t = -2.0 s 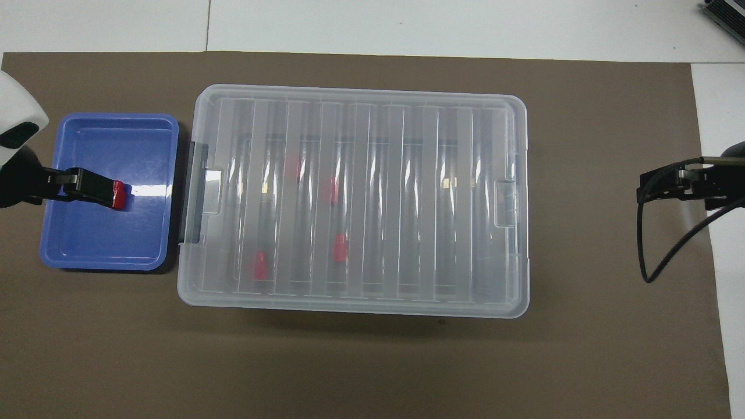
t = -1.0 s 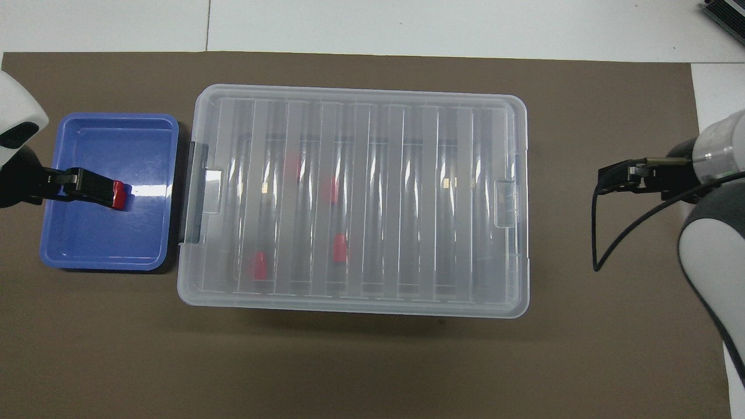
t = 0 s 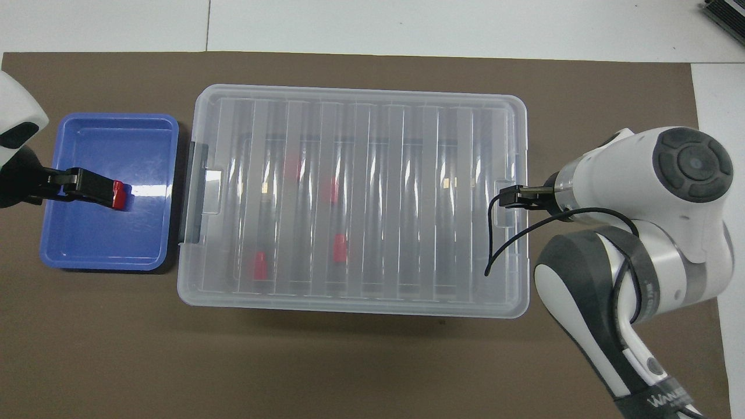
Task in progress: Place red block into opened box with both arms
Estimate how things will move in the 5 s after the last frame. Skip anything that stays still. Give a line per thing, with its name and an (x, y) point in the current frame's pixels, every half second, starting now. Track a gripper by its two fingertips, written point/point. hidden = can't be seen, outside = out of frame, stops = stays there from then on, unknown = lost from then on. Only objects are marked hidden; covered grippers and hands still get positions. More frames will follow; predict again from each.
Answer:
clear ribbed plastic lid: (357, 200) (366, 200) (407, 201) (447, 202) (475, 204) (485, 205) stops
robot's left gripper: (104, 197)/(37, 196) (104, 197)/(37, 196) (104, 197)/(37, 196) (104, 197)/(37, 196) (104, 197)/(37, 196) (104, 197)/(37, 196) (104, 197)/(37, 196) (104, 197)/(37, 196) (104, 197)/(37, 196) (101, 197)/(34, 196) (93, 187)/(26, 187)
robot's right gripper: (558, 205)/(508, 202) (569, 217)/(520, 217) (605, 213)/(557, 215) (652, 211)/(604, 217) (679, 213)/(631, 219) (684, 214)/(636, 219) (690, 215)/(642, 220) (695, 207)/(644, 212) (677, 187)/(618, 182) (706, 170)/(641, 161) (726, 204)/(661, 191)

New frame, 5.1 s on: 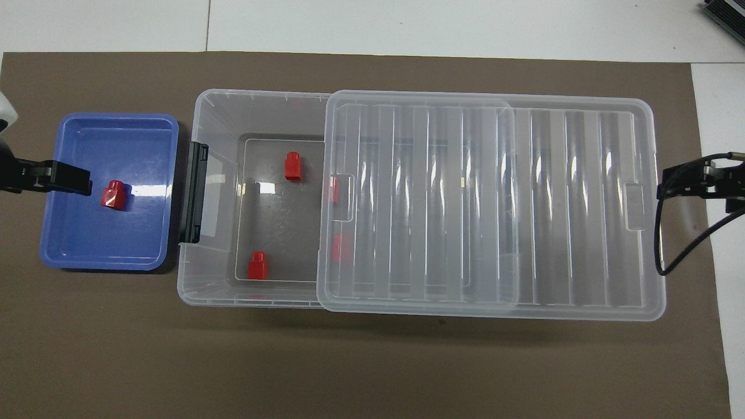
red block: (114, 194) (114, 194) (114, 194) (114, 194) (114, 194) (115, 194) (110, 193) (86, 182) (115, 173) (201, 177) (261, 193)
robot's left gripper: (83, 186)/(16, 185) (75, 187)/(16, 181) (103, 178)/(54, 168) (110, 191)/(67, 182) (124, 193)/(82, 188) (125, 198)/(97, 195) (118, 198)/(102, 197) (81, 184)/(63, 184) (128, 169)/(108, 172) (208, 167)/(188, 172) (266, 192)/(249, 196)
robot's right gripper: (725, 204)/(660, 192) (722, 203)/(657, 192) (722, 199)/(658, 188) (723, 200)/(658, 189) (723, 200)/(658, 189) (722, 200)/(658, 189) (722, 200)/(658, 189) (723, 200)/(658, 189) (724, 199)/(661, 188) (706, 192)/(690, 188) (691, 201)/(691, 201)

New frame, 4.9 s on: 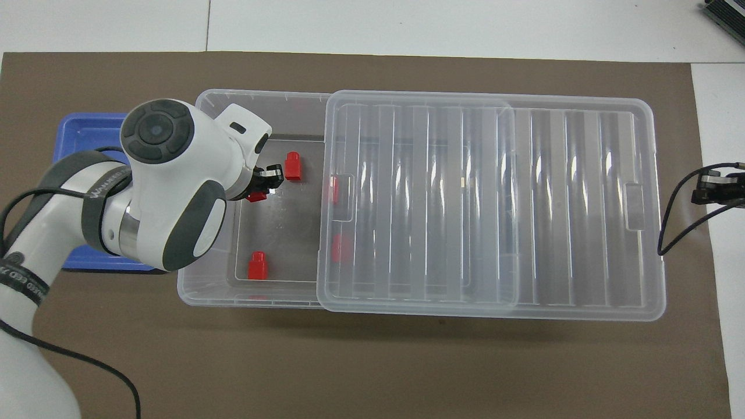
clear ribbed plastic lid: (490, 205) (490, 205) (490, 205) (490, 205) (490, 205) (490, 205) (485, 204) (466, 202) (421, 201) (380, 200) (358, 200)
red block: (257, 190) (270, 202) (278, 205) stops
robot's left gripper: (262, 185)/(245, 189) (270, 199)/(255, 203) (284, 200)/(270, 206) (283, 205)/(269, 210) (283, 208)/(269, 212) (293, 205)/(256, 214) (277, 184)/(234, 197) (194, 178)/(137, 192) (42, 214)/outside (11, 228)/outside (26, 228)/outside
robot's right gripper: (696, 196)/(696, 196) (690, 201)/(690, 201) (690, 213)/(690, 213) (685, 218)/(684, 218) (673, 217)/(673, 217) (672, 207)/(672, 207) (656, 198)/(655, 198) (633, 196)/(632, 195) (591, 193)/(591, 193) (551, 191)/(551, 191) (530, 195)/(530, 195)

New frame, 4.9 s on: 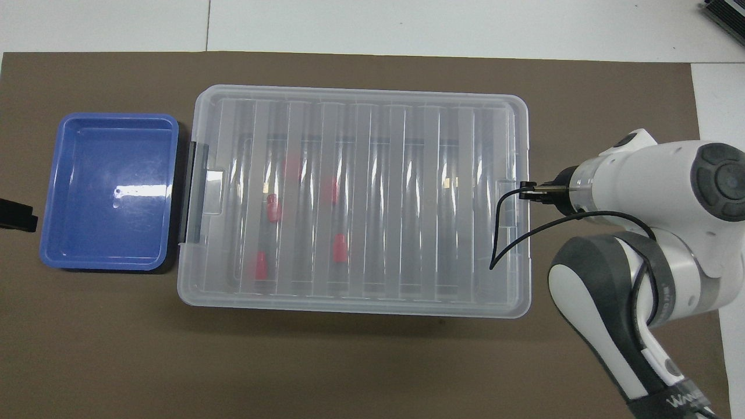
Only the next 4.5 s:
robot's left gripper: (26, 224)/outside (35, 226)/outside (42, 206)/outside (38, 192)/outside (37, 190)/outside (34, 192)/outside (37, 193)/outside (40, 193)/outside (50, 192)/outside (63, 193)/outside
robot's right gripper: (531, 195)/(530, 195) (526, 196)/(526, 196) (539, 191)/(538, 191) (600, 193)/(572, 188) (680, 195)/(626, 178) (719, 191)/(659, 173) (704, 185)/(642, 171) (702, 193)/(638, 180) stops

